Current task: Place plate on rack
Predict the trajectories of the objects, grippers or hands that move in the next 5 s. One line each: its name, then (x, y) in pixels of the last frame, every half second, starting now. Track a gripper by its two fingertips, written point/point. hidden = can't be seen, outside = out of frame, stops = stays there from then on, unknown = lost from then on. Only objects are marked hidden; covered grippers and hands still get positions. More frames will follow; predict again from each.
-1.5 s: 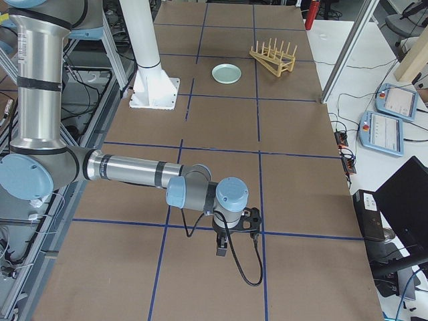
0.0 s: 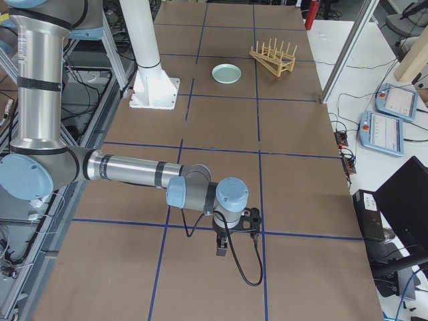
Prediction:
pale green plate: (226, 74) (226, 74) (226, 74) (226, 74) (226, 74) (226, 74) (226, 74) (226, 74) (227, 71) (229, 63) (231, 55)
robot's left gripper: (260, 8)/(259, 13) (254, 29)/(253, 36) (247, 40)/(245, 47) (235, 56)/(235, 64) (230, 70)/(230, 79) (226, 78)/(227, 87) (226, 80)/(226, 88) (225, 82)/(225, 88) (225, 84)/(225, 87) (225, 82)/(225, 83) (233, 58)/(233, 59)

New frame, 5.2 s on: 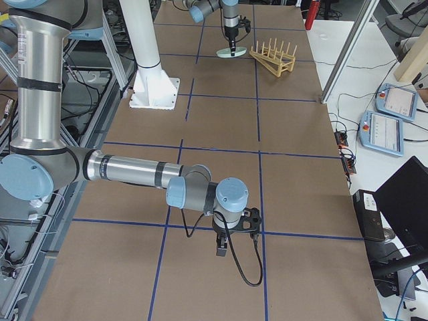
pale green plate: (231, 52) (251, 30) (268, 16) (277, 19) (286, 22) (291, 25) (293, 28) (292, 30) (290, 35) (287, 40) (286, 44)
robot's left gripper: (239, 47)/(240, 48) (260, 19)/(260, 19) (270, 11)/(271, 11) (279, 10)/(279, 10) (287, 12)/(287, 12) (291, 17)/(291, 17) (294, 20)/(294, 20) (292, 22)/(292, 22) (290, 27)/(290, 27) (287, 34)/(287, 34) (286, 36)/(286, 36)

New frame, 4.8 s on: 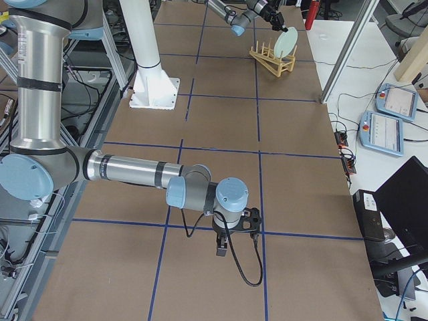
robot's left gripper: (286, 35)/(287, 35) (286, 36)/(286, 36) (285, 38)/(287, 33) (284, 38)/(288, 29) (283, 31)/(286, 26) (274, 18)/(275, 18) (266, 10)/(264, 16) (263, 5)/(259, 13) (256, 2)/(252, 9) (248, 2)/(247, 8) outside/(242, 2)

